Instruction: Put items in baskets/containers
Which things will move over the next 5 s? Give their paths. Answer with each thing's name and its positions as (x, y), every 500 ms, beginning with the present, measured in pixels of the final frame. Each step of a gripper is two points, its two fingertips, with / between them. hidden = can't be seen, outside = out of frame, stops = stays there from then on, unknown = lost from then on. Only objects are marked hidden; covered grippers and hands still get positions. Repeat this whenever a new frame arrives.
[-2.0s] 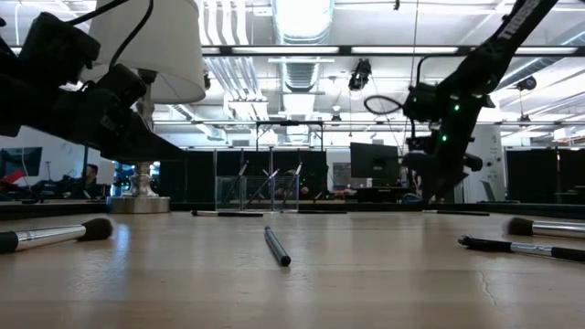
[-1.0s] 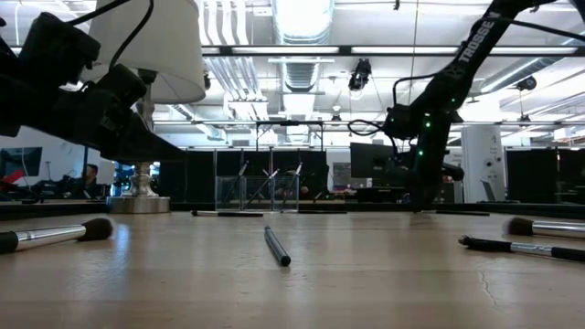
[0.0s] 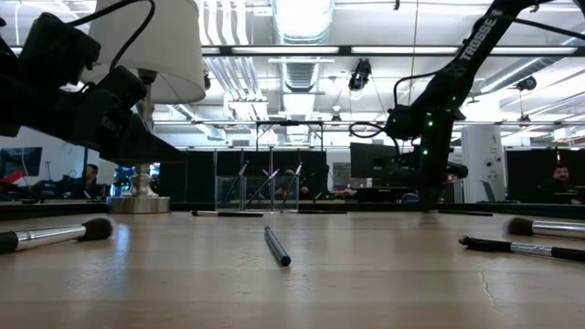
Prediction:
thin black makeup brush: (459, 212) (421, 176) (375, 141) (313, 130) (291, 149) (289, 158) (291, 158) stops
robot's right gripper: (426, 214)/(426, 214) (408, 180)/(408, 180) (350, 113)/(350, 113) (301, 101)/(301, 101) (284, 125)/(284, 125) (288, 129)/(288, 129) (289, 135)/(289, 135) (289, 130)/(289, 130) stops

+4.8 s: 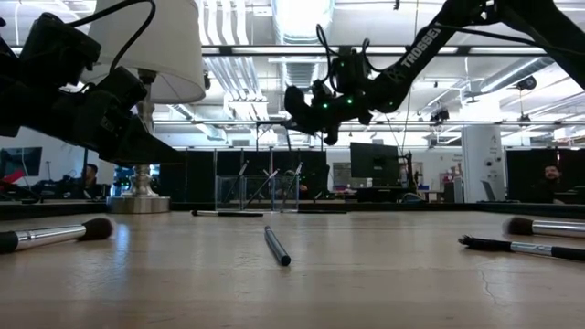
thin black makeup brush: (292, 158) (291, 168) (293, 178) (293, 176) (295, 180) stops
robot's left gripper: (182, 159)/(182, 159) (182, 159)/(182, 159) (182, 159)/(182, 159) (182, 159)/(182, 159) (182, 159)/(182, 159) (182, 159)/(182, 159) (171, 175)/(171, 175) (4, 154)/(4, 154) outside outside outside
robot's right gripper: (284, 127)/(284, 127) (283, 137)/(283, 137) (284, 148)/(284, 148) (288, 146)/(288, 146) (290, 152)/(292, 154) (302, 134)/(306, 135) (328, 132)/(328, 132) (356, 127)/(356, 127) stops

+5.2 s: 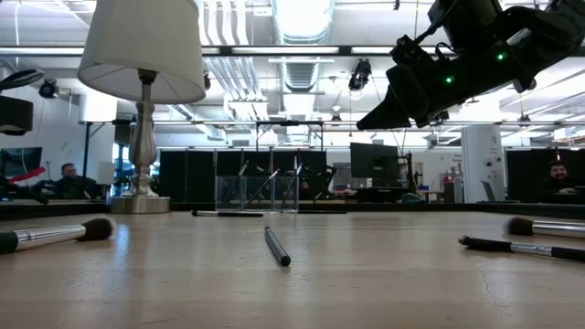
slim dark brush: hidden hidden hidden (252, 140) (263, 146) (261, 148) (264, 162) (264, 160) (262, 158) (259, 162) (256, 168)
robot's left gripper: outside outside (200, 84)/(200, 84) (266, 104)/(266, 104) (262, 107)/(262, 107) (260, 113)/(260, 113) (266, 127)/(266, 127) (268, 118)/(268, 118) (266, 120)/(266, 120) (264, 123)/(264, 123) (262, 131)/(262, 131)

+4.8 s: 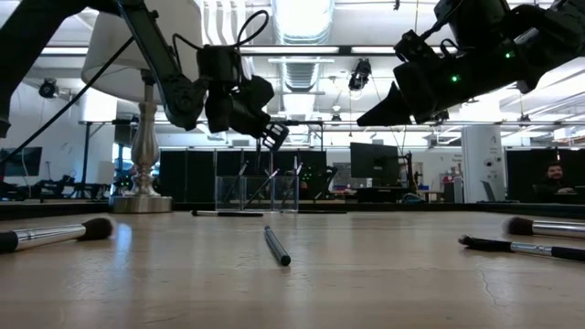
thin black makeup brush: (296, 184) (296, 184) (296, 184) (296, 184) (296, 184) (296, 184) (296, 184) (296, 184) (296, 184) (307, 182) (320, 180)
slim dark brush: (258, 164) (253, 173) (252, 173) (251, 172) (254, 179) (259, 188) (259, 188) (259, 188) (259, 188) (271, 187) (285, 186)
clear plastic organizer: (257, 194) (257, 194) (257, 194) (257, 194) (257, 194) (257, 194) (257, 194) (257, 194) (257, 194) (270, 193) (285, 192)
robot's left gripper: (264, 124)/(264, 124) (262, 143)/(262, 143) (263, 142)/(263, 142) (262, 142)/(262, 142) (256, 145)/(259, 146) (267, 123)/(267, 123) (226, 103)/(226, 103) (202, 101)/(202, 101) (198, 112)/(198, 112) stops
robot's right gripper: (357, 124)/(357, 125) (356, 124)/(357, 124) (356, 124)/(357, 124) (356, 123)/(356, 123) (356, 122)/(356, 122) (355, 123)/(355, 123) (327, 134)/(330, 136) (298, 160)/(308, 164) (292, 177)/(302, 180) (297, 185)/(300, 186) (305, 185)/(305, 185)

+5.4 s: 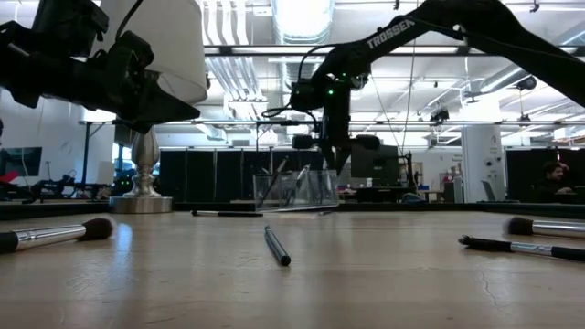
thin black makeup brush: (329, 178) (331, 181) (334, 183) (338, 183) (343, 184) stops
slim dark brush: (295, 186) (295, 187) (297, 187) (301, 186) (305, 184) (308, 184) (310, 186) stops
clear plastic organizer: (296, 191) (296, 192) (297, 192) (300, 191) (303, 190) (306, 190) (309, 191) stops
dark pen: (325, 213) (329, 213) (334, 213) (341, 213) (348, 213) (354, 213) (358, 213) stops
robot's left gripper: (197, 113)/(197, 113) (197, 113)/(197, 113) (197, 113)/(197, 113) (198, 110)/(198, 110) (199, 108)/(199, 108) (199, 108)/(199, 108) (199, 108)/(199, 108) (199, 109)/(199, 109) (198, 112)/(198, 112) (196, 115)/(196, 115) (181, 127)/(181, 127)
robot's right gripper: (334, 180)/(334, 180) (334, 184)/(334, 184) (339, 185)/(339, 185) (348, 163)/(349, 163) (341, 186)/(341, 186) (346, 186)/(346, 186) (348, 185)/(348, 185) (347, 183)/(349, 183) (345, 177)/(355, 177) (374, 148)/(374, 148) (432, 137)/(432, 137)

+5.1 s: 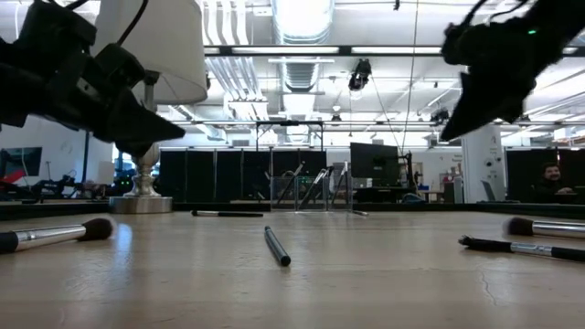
large silver and black makeup brush: (554, 228) (554, 228) (554, 228) (553, 228) (532, 214) (400, 130) (313, 107) (283, 136) (272, 155) (279, 154) (283, 162)
robot's left gripper: (181, 132)/(181, 132) (183, 153)/(183, 153) (183, 155)/(183, 155) (183, 155)/(183, 155) (183, 155)/(183, 155) (187, 151)/(187, 151) (188, 136)/(188, 136) (187, 136)/(187, 136) (185, 142)/(185, 142) stops
robot's right gripper: (443, 140)/(443, 140) (510, 188)/(518, 193) (525, 202)/(538, 200) (520, 236)/(529, 235) (504, 219)/(504, 219) (370, 100)/(371, 100) (291, 63)/(291, 64) (281, 112)/(281, 113) (271, 127)/(271, 127) (279, 132)/(279, 132) (280, 138)/(281, 138)

